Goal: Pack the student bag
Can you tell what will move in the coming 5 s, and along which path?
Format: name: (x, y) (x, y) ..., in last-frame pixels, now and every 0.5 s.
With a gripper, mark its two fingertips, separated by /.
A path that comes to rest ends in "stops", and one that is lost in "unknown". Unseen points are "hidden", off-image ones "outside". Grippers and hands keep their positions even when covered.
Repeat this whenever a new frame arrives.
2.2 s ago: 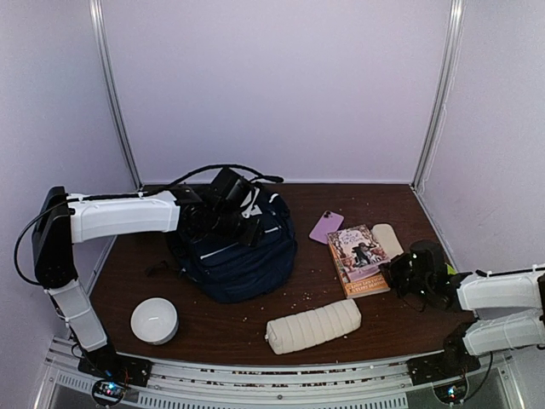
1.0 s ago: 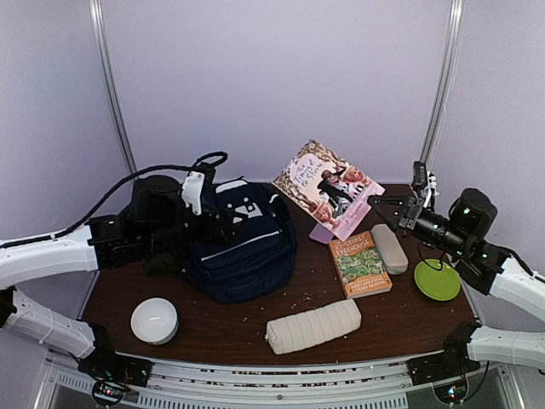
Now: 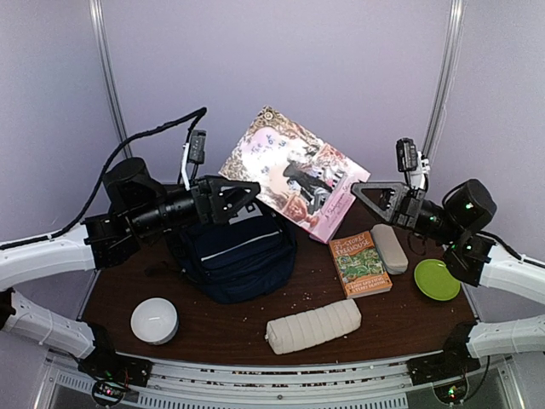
pink illustrated book: (295, 174) (292, 181) (290, 176) (294, 175) (321, 190) (350, 206) (363, 213) (365, 212) (356, 217) (339, 225) (321, 234)
left gripper: (260, 187)/(255, 193) (260, 166)/(258, 171) (259, 161)/(257, 165) (260, 159)/(258, 163) (257, 203)/(261, 200) (255, 249)/(265, 238) (253, 270)/(266, 256) (252, 271)/(264, 259) (256, 257)/(266, 248) (264, 231)/(271, 225) (272, 205)/(276, 201)
right gripper: (352, 187)/(353, 190) (342, 194)/(343, 198) (342, 188)/(344, 195) (342, 185)/(345, 193) (357, 199)/(360, 205) (373, 214)/(375, 218) (381, 221)/(382, 224) (382, 221)/(384, 224) (375, 224)/(377, 227) (360, 229)/(362, 232) (346, 234)/(347, 237)

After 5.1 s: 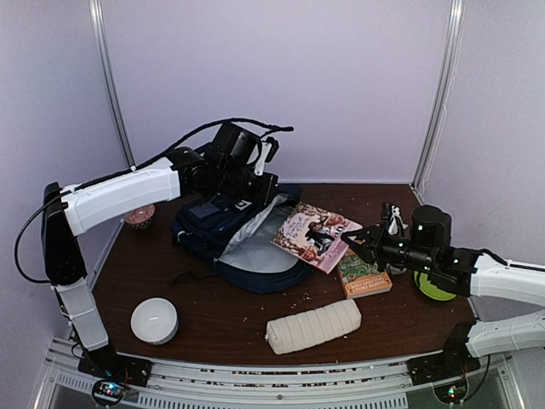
pink illustrated book: (316, 236) (312, 248) (291, 232) hidden hidden hidden (264, 234) stops
navy backpack: (244, 238) (244, 239) (247, 239) (251, 242) (254, 245) (255, 248) (255, 251) stops
left gripper: (274, 198)/(278, 195) (278, 203)/(281, 201) (279, 200)/(282, 197) (281, 199)/(283, 196) (284, 204)/(287, 201) (282, 208)/(285, 206) (281, 208)/(283, 206) (280, 207)/(282, 205) (280, 208)/(282, 206) (278, 210)/(280, 207) (270, 214)/(272, 211)
right gripper: (341, 235)/(343, 239) (333, 245)/(335, 248) (309, 230)/(311, 234) (291, 223)/(293, 227) (277, 224)/(279, 228) (274, 227)/(276, 233) (276, 226)/(280, 239) (284, 225)/(295, 245) (284, 237)/(295, 251) (280, 240)/(290, 252) (305, 236)/(314, 249)

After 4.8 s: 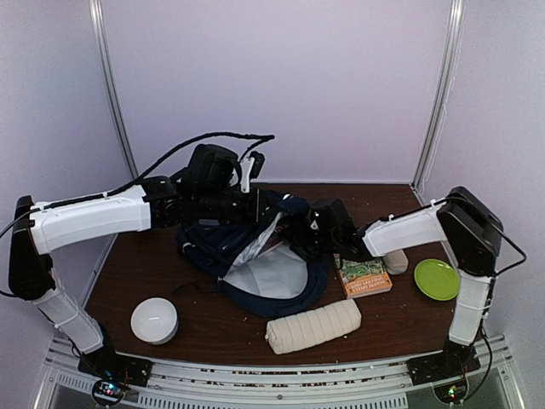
orange Treehouse book: (359, 264) (359, 264) (359, 264) (351, 263) (341, 262) stops
navy backpack: (255, 253) (253, 254) (249, 254) (241, 249) (237, 247) stops
left gripper: (275, 211)/(278, 209) (264, 216)/(266, 214) (256, 235)/(259, 232) (244, 241)/(247, 238) (239, 219)/(247, 203) (305, 237)/(312, 227) (323, 253)/(329, 245) (322, 261)/(331, 255) (323, 266)/(334, 261) (325, 269)/(338, 265) (322, 272)/(331, 269)
right gripper: (278, 233)/(290, 246) (335, 240)/(343, 251) (373, 266)/(378, 274) (367, 277)/(374, 284) (354, 272)/(365, 282) (353, 268)/(362, 277) (350, 270)/(359, 278) (349, 269)/(358, 278) (346, 270)/(357, 278) (348, 273)/(359, 282) (351, 276)/(361, 284)

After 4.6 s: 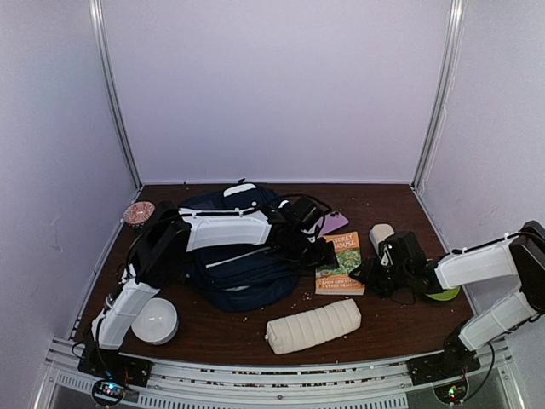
orange Treehouse book: (339, 263) (341, 265) (342, 266) (341, 263) (346, 255) (343, 229) (335, 210) (327, 202) (303, 187) (292, 162) (293, 158)
left gripper: (325, 269)/(339, 266) (320, 273)/(328, 270) (320, 273)/(326, 270) (319, 271)/(324, 268) (324, 263)/(328, 258) (327, 234)/(328, 233) (327, 211)/(325, 215) (322, 201)/(320, 204) (300, 186)/(298, 190) (289, 162)/(288, 166) (281, 155)/(278, 158)
right gripper: (349, 274)/(360, 283) (352, 277)/(362, 285) (353, 278)/(364, 285) (348, 267)/(358, 275) (356, 260)/(362, 266) (354, 240)/(358, 245) (349, 224)/(352, 228) (348, 215)/(351, 219) (356, 201)/(356, 212) (343, 190)/(343, 208) (329, 184)/(331, 206)

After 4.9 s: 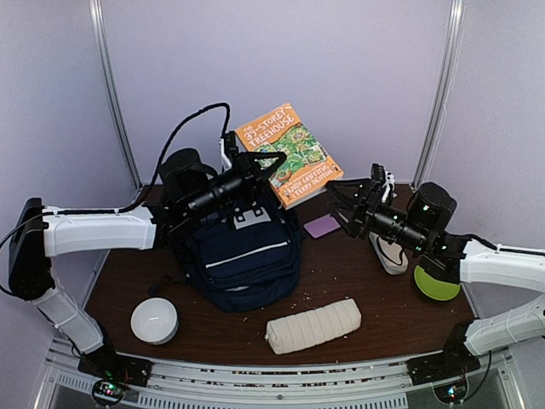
orange Treehouse book: (289, 156) (303, 165) (318, 173) (333, 186) (351, 216) (360, 228) (361, 227) (348, 229) (314, 235) (296, 237) (280, 239)
navy backpack: (237, 247) (237, 247) (237, 247) (237, 247) (237, 247) (237, 247) (238, 247) (241, 242) (243, 232) (245, 233) (246, 236)
left gripper: (286, 156)/(285, 159) (268, 153)/(258, 153) (250, 150)/(231, 147) (238, 164)/(215, 157) (248, 249)/(250, 240) (255, 285)/(264, 278) (256, 263)/(262, 260) (257, 210)/(260, 208) (266, 183)/(269, 180) (272, 185)/(274, 182) (277, 188)/(279, 185)
right gripper: (327, 183)/(330, 206) (334, 188)/(337, 204) (342, 192)/(344, 201) (350, 201)/(352, 204) (364, 228)/(366, 231) (372, 239)/(373, 242) (372, 239)/(374, 242) (362, 239)/(364, 243) (332, 243)/(335, 246) (314, 244)/(317, 247) (297, 245)/(299, 248)

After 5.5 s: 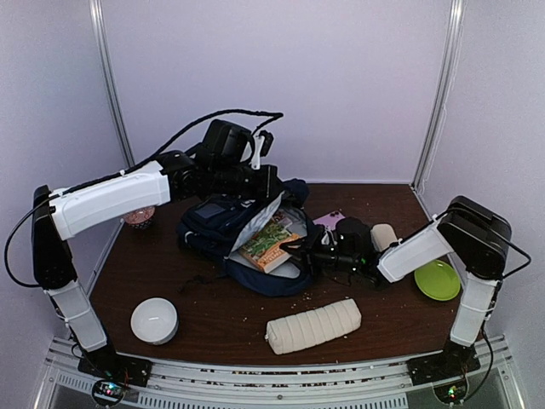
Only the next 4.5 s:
orange Treehouse book: (265, 241) (256, 237) (244, 233) (238, 232) (241, 239) (250, 244) (262, 247) (271, 248) (256, 242) (236, 233)
navy backpack: (248, 238) (248, 238) (248, 239) (247, 239) (248, 243) (250, 245) (253, 247) (255, 249) (257, 240) (251, 239)
left gripper: (282, 191)/(284, 188) (284, 195)/(287, 193) (285, 199)/(287, 196) (285, 203)/(287, 200) (283, 206)/(285, 203) (282, 206)/(284, 204) (282, 205)/(285, 203) (283, 205)/(285, 203) (289, 184)/(291, 182) (290, 187)/(291, 185)
right gripper: (280, 245)/(283, 249) (265, 240)/(267, 244) (251, 236)/(254, 240) (246, 235)/(250, 243) (255, 240)/(261, 254) (264, 241)/(274, 259) (274, 242)/(287, 260) (283, 248)/(295, 260) (268, 243)/(283, 257) (247, 234)/(261, 249)

